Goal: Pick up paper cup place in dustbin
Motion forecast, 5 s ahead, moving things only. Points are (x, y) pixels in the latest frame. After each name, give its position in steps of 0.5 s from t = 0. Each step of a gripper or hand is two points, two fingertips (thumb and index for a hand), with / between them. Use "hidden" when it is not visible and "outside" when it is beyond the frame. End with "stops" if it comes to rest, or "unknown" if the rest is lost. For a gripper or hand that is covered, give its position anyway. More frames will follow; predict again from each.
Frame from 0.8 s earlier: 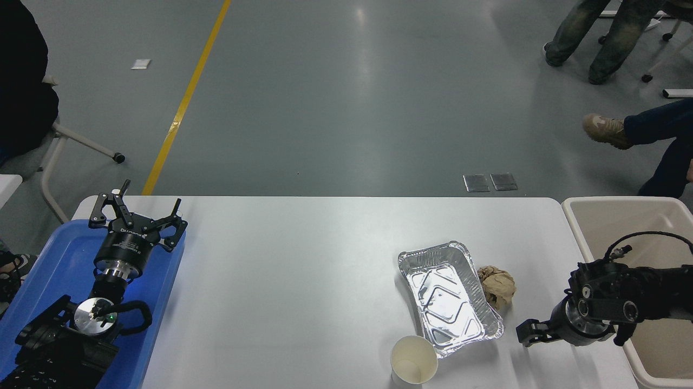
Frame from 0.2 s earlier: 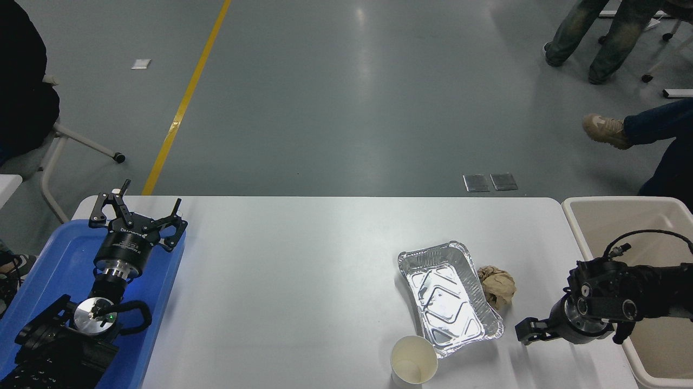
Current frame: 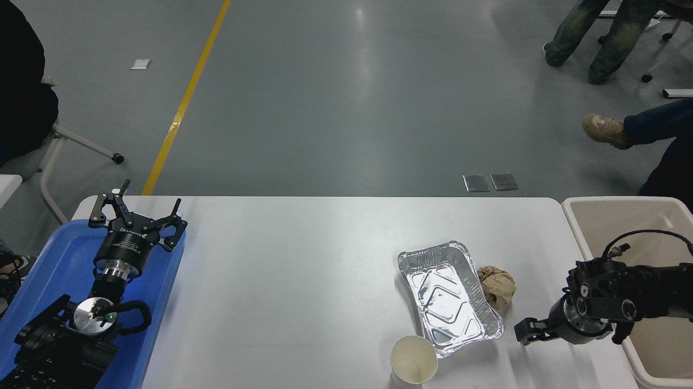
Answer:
white paper cup: (414, 363) (414, 363) (414, 363) (414, 363) (414, 363) (414, 363) (414, 363) (414, 363) (414, 363) (418, 362) (437, 358)
human hand on the left: outside outside (559, 100)/(564, 106) (551, 38)/(554, 44) (490, 28)/(493, 34) (411, 43)/(416, 49) (355, 51)/(357, 57) (319, 44)/(315, 51) (278, 59)/(274, 66) (272, 59)/(270, 66) (237, 86)/(234, 92)
human hand on the right: outside (646, 131)/(650, 142) outside (610, 122)/(615, 131) outside outside outside (465, 68)/(470, 76) (405, 60)/(409, 68) (379, 83)/(382, 91) (352, 77)/(356, 84)
robot's right gripper: (531, 343)/(577, 342) (534, 332)/(580, 331) (541, 289)/(590, 290) (551, 264)/(606, 260) (499, 249)/(560, 238) (431, 274)/(493, 261) (424, 305)/(481, 296) (430, 333)/(482, 329) (430, 358)/(480, 358) (443, 367)/(466, 368) (461, 365)/(461, 365)

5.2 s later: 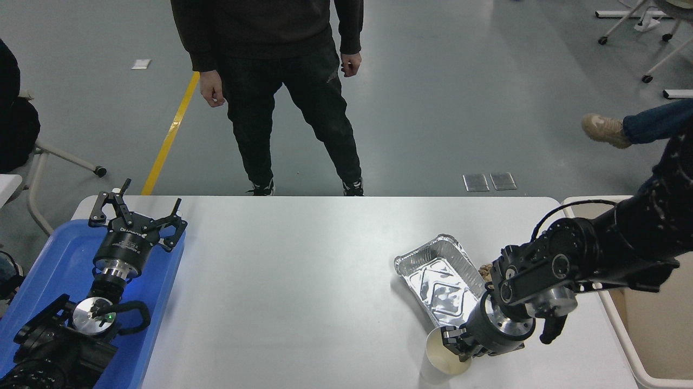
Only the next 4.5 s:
white paper cup: (445, 356) (474, 306) (513, 219) (610, 176) (680, 175) (657, 229) (644, 268) hidden hidden hidden
human hand on the left: (221, 99)/(217, 106) (213, 108)/(208, 115) (256, 92)/(250, 98) (248, 90)/(242, 95) (244, 89)/(239, 94) stops
human hand on the right: (343, 69)/(348, 76) (324, 56)/(328, 63) outside outside outside outside outside outside outside outside
robot's right gripper: (467, 360)/(467, 360) (501, 305)/(501, 305) (540, 227)/(540, 227) (627, 176)/(627, 176) outside outside (661, 277)/(661, 277) (637, 269)/(677, 304) (631, 244)/(676, 273) (547, 204)/(597, 217)

